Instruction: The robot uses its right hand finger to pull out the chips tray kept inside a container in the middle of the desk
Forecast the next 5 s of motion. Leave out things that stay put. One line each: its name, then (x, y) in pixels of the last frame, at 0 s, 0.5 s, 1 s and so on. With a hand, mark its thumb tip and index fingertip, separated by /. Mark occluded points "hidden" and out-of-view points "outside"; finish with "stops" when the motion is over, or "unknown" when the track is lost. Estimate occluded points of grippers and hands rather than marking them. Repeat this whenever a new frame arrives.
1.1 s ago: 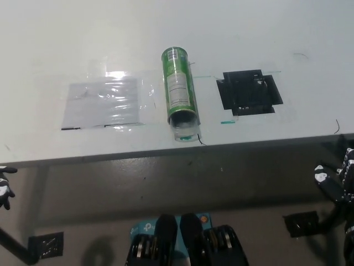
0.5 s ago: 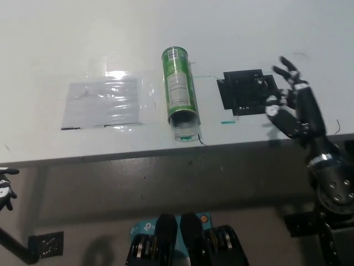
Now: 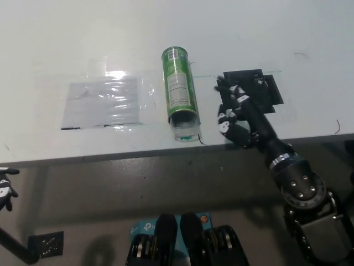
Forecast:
clear plastic chips tray: (181, 103) (181, 103) (181, 102) (180, 101) (179, 102) (176, 105) (177, 120) (178, 132) (181, 139) (186, 136) (186, 141)
left robot hand: (19, 172)/(18, 196) (17, 168)/(16, 192) (15, 162)/(15, 185) (11, 155)/(11, 177) (11, 154)/(8, 179) (11, 153)/(8, 178) (10, 154)/(7, 179) (10, 155)/(7, 180) (10, 157)/(7, 182) (10, 162)/(7, 187) (9, 163)/(5, 188)
right robot hand: (222, 105)/(218, 77) (198, 111)/(183, 94) (196, 128)/(179, 109) (205, 137)/(189, 123) (199, 144)/(186, 126) (191, 151)/(176, 130) (191, 170)/(176, 150) (190, 183)/(176, 161) (190, 188)/(177, 161) (205, 172)/(196, 145) (236, 177)/(225, 146)

